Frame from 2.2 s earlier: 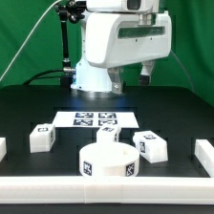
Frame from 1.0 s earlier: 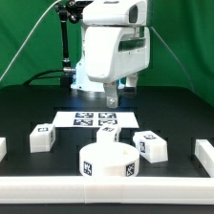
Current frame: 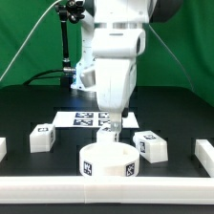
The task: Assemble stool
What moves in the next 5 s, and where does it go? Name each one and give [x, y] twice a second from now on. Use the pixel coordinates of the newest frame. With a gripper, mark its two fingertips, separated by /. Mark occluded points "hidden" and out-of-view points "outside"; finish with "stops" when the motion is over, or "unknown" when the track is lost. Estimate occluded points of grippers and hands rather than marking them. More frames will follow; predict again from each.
round white stool seat: [109, 161] [109, 161] [109, 161] [109, 161] [110, 161] [110, 160] [134, 168] [156, 171] [174, 170] [181, 168] [181, 168]
gripper: [117, 127]/[122, 116] [117, 143]/[122, 130] [115, 147]/[120, 133] [110, 161]/[118, 146] [112, 158]/[116, 150] [112, 158]/[116, 150] [131, 164]/[133, 156] [155, 167]/[156, 159] [174, 166]/[175, 158] [181, 166]/[183, 158] [178, 152]/[183, 139]

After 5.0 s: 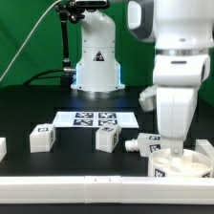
gripper: [178, 152]/[183, 139] [172, 124]/[180, 115] [157, 129]/[167, 124] [165, 130]/[177, 123] [158, 123]/[174, 117] [160, 129]/[175, 120] [154, 131]/[170, 121] [155, 135]/[172, 123] [155, 139]/[172, 124] [152, 149]/[167, 135] [154, 146]/[164, 137]

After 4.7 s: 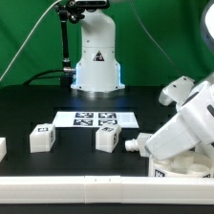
white stool leg: [152, 145] [149, 142] [145, 124] [142, 118] [147, 115] [151, 113] [158, 105] [160, 105] [168, 109] [194, 118] [201, 128]
gripper: [151, 150]/[166, 135] [154, 146]/[162, 138] [147, 121]/[157, 115] [144, 115]/[155, 109] [143, 106]/[157, 103] [143, 107]/[158, 105] [148, 91]/[166, 90] [149, 93]/[169, 91] [152, 96]/[172, 95] [181, 105]/[201, 103] [185, 110]/[205, 108]

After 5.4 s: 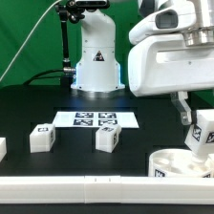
round white stool seat: [181, 169] [182, 168] [181, 167] [180, 167] [178, 167] [175, 168] stops
white stool leg: [207, 135] [208, 142] [208, 144] [207, 145] [204, 145] [201, 145] [202, 146] stops
gripper: [194, 123]/[212, 120] [195, 128]/outside [194, 132]/[212, 129] [193, 133]/[212, 131] [192, 133]/[211, 131] [187, 133]/[207, 131] [181, 134]/[211, 132] [182, 123]/outside [188, 119]/outside [185, 118]/outside [185, 119]/outside

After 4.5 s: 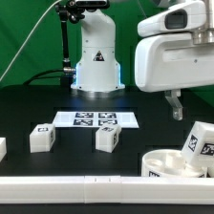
round white stool seat: [175, 170] [175, 170] [175, 170] [175, 170] [175, 170] [175, 170] [175, 169] [177, 169] [182, 169] stops
white stool leg: [203, 147] [203, 147] [203, 147] [203, 147] [203, 147] [203, 147] [200, 147] [198, 147] [197, 147] [194, 146] [194, 146]
gripper: [185, 118]/outside [185, 119]/outside [175, 122]/outside [182, 125]/outside [181, 130]/outside [180, 132]/outside [187, 133]/[208, 132] [182, 133]/[206, 132] [188, 132]/[211, 132] [190, 131]/[210, 132] [193, 131]/[207, 133]

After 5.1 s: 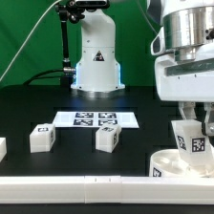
gripper: [195, 131]/[208, 133] [197, 131]/[209, 134] [197, 131]/[209, 134] [192, 123]/outside [191, 119]/outside [171, 118]/outside [164, 119]/[211, 116] [171, 121]/[210, 117] [176, 121]/[204, 117] [187, 126]/[199, 121] [187, 129]/[187, 123]

